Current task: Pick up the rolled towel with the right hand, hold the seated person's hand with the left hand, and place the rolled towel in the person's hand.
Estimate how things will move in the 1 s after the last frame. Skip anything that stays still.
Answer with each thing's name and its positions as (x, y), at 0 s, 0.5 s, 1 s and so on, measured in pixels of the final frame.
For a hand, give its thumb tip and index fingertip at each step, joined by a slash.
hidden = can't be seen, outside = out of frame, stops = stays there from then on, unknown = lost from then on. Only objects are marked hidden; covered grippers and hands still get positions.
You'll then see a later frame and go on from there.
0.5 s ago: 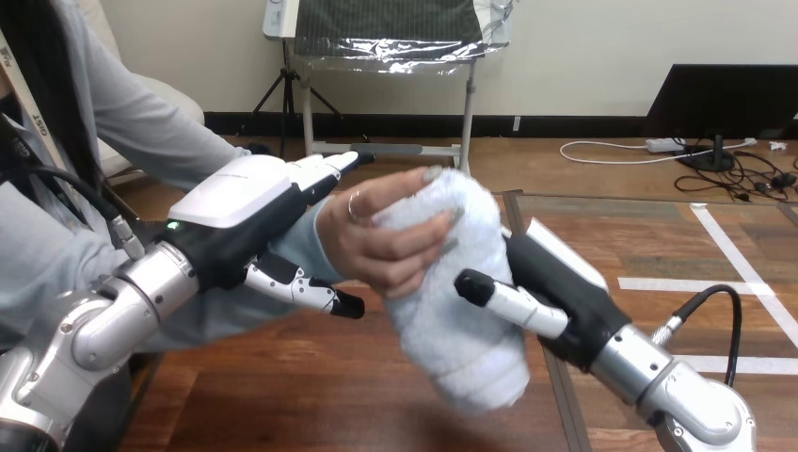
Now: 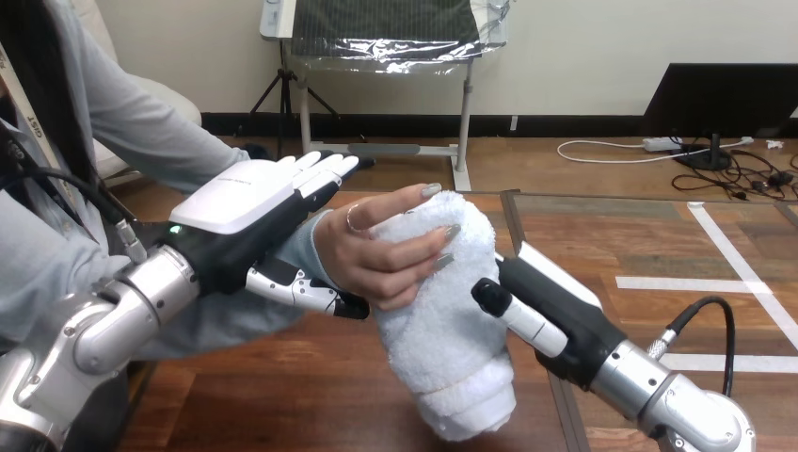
rolled white towel: (441, 313) (441, 321) (440, 331)
right robot hand: (475, 287)/(454, 243) (479, 296)/(454, 253) (481, 307)/(454, 265)

